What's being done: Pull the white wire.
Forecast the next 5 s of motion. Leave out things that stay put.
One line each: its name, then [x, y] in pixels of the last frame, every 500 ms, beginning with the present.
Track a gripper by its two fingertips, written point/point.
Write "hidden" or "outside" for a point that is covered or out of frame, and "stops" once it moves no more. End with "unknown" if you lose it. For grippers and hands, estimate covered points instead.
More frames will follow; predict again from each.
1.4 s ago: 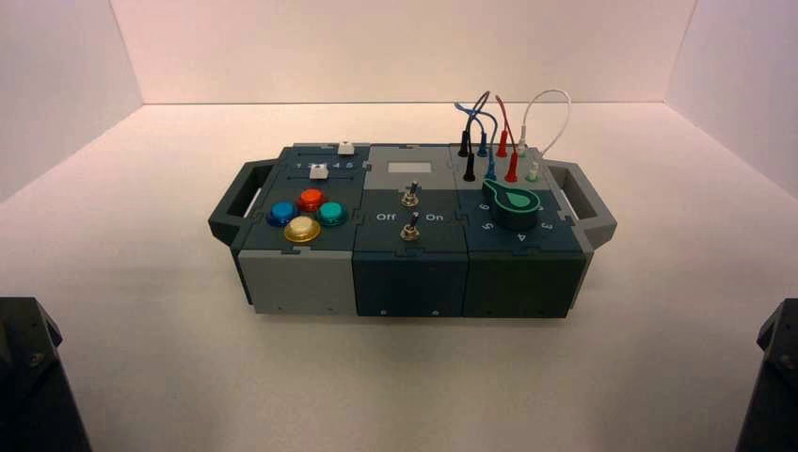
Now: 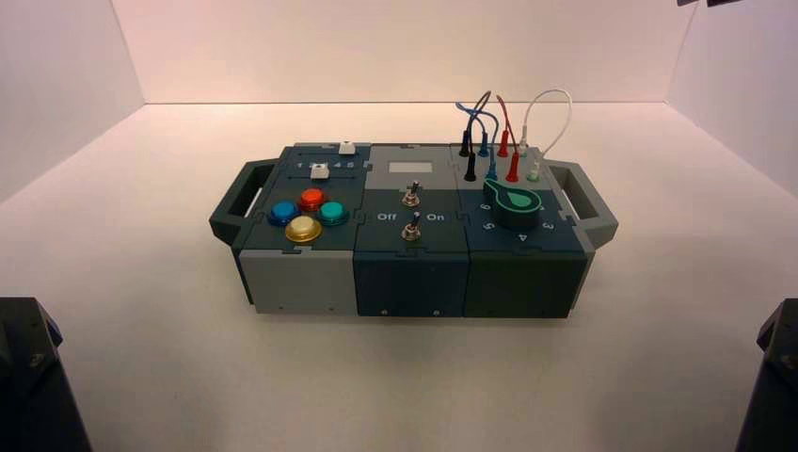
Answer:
robot's left gripper: outside [324, 25]/[378, 28] [432, 73]/[497, 74] [465, 99]/[535, 102] [451, 97]/[521, 100] [443, 104]/[511, 108] [443, 104]/[511, 107] [449, 114]/[519, 118] stops
robot's right gripper: outside [667, 29]/[732, 36] [615, 79]/[681, 83] [591, 111]/[654, 113] [553, 128]/[613, 129] [537, 142]/[595, 143] [532, 153]/[583, 153] [525, 154]/[570, 153] [535, 161]/[556, 160] [546, 161]/[547, 161] [547, 127]/[547, 127]

